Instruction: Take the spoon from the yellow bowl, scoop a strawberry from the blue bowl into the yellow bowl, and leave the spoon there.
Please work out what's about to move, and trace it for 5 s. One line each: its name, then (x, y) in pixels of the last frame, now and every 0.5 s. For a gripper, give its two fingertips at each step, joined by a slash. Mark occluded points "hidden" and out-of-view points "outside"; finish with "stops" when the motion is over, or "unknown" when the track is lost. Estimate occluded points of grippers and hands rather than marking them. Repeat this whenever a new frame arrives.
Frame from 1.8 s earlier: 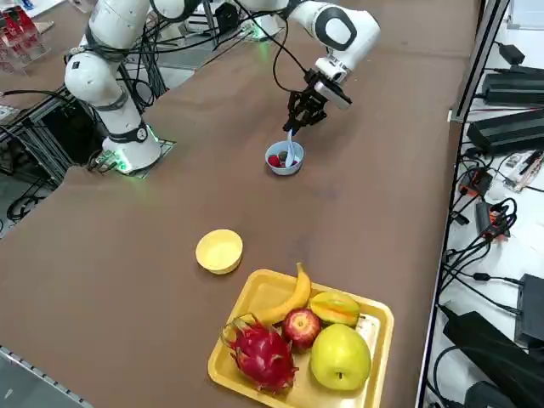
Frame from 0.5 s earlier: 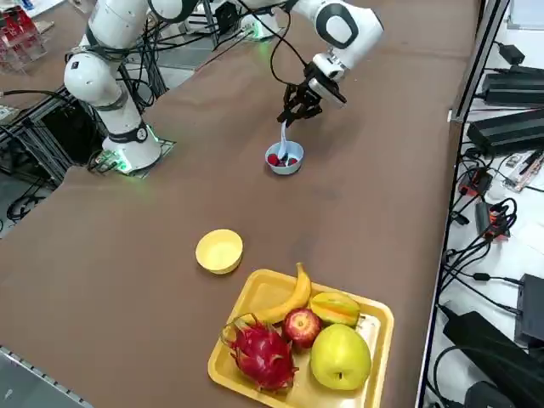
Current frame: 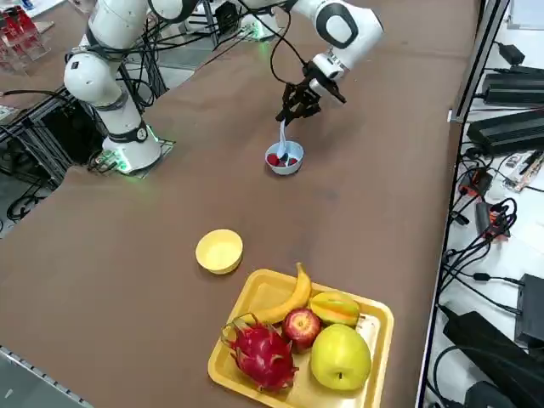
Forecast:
light blue plastic spoon: (282, 142) (281, 142) (280, 143) (279, 145) (278, 147) (278, 149) (277, 152) (280, 149) (280, 144) (276, 140) (269, 143)
gripper: (280, 121)/(282, 123) (279, 120)/(281, 122) (275, 121)/(278, 122) (274, 123)/(276, 124) (273, 126)/(275, 128) (272, 130)/(274, 131) (271, 133)/(273, 134) (273, 131)/(275, 132) (273, 125)/(275, 127) (269, 121)/(271, 123) (263, 121)/(264, 124)

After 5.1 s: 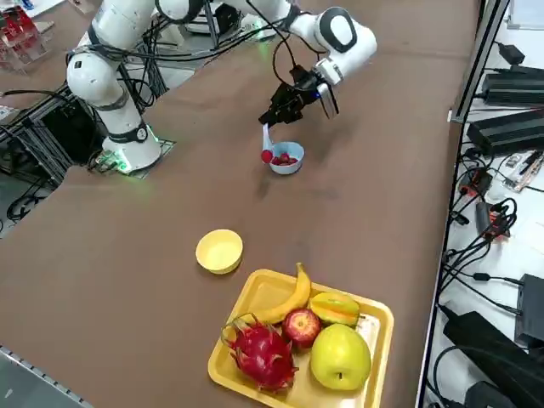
light blue plastic spoon: (267, 144) (253, 162) (238, 180) (227, 194) (218, 206) (215, 215) (215, 221) (216, 226) (214, 229) (213, 232) (217, 237)
red strawberry: (267, 156) (252, 176) (237, 195) (225, 212) (217, 226) (215, 239) (220, 252) (225, 262) stops
gripper: (261, 123)/(263, 126) (247, 141)/(249, 143) (234, 154)/(235, 156) (222, 176)/(224, 177) (211, 192)/(212, 192) (212, 198)/(212, 198) (215, 205)/(215, 204) (217, 209)/(216, 207) (216, 208)/(216, 207) (214, 212)/(214, 211) (216, 218)/(215, 217)

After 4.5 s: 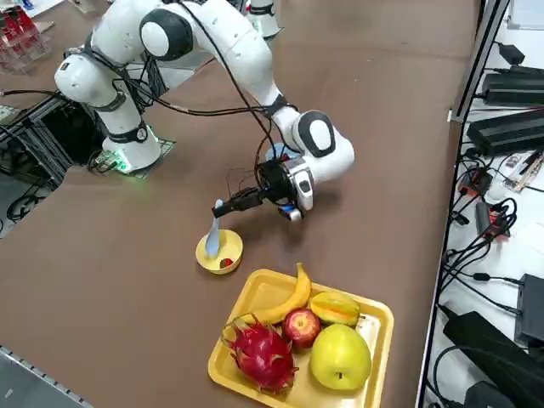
light blue plastic spoon: (213, 232) (217, 237) (221, 242) (224, 246) stops
gripper: (214, 212)/(214, 211) (216, 218)/(215, 217) (226, 216)/(225, 213) (248, 202)/(251, 198) (266, 181)/(271, 177) (281, 160)/(289, 154) (290, 149)/(301, 141) (295, 149)/(307, 139) (294, 137)/(310, 125) (288, 127)/(308, 111) (288, 117)/(309, 100)

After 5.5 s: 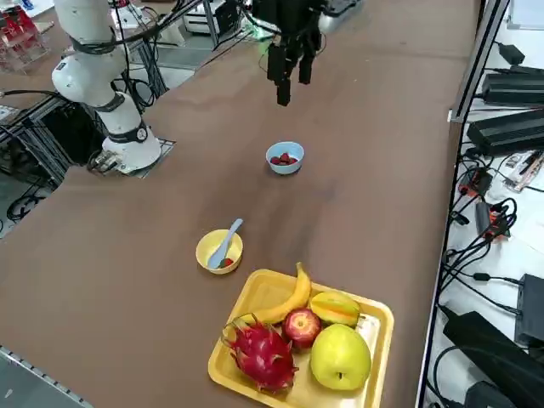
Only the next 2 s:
gripper: (283, 103)/(305, 83) (268, 82)/(290, 62) (246, 63)/(267, 45) (237, 49)/(258, 31) (243, 44)/(261, 28)

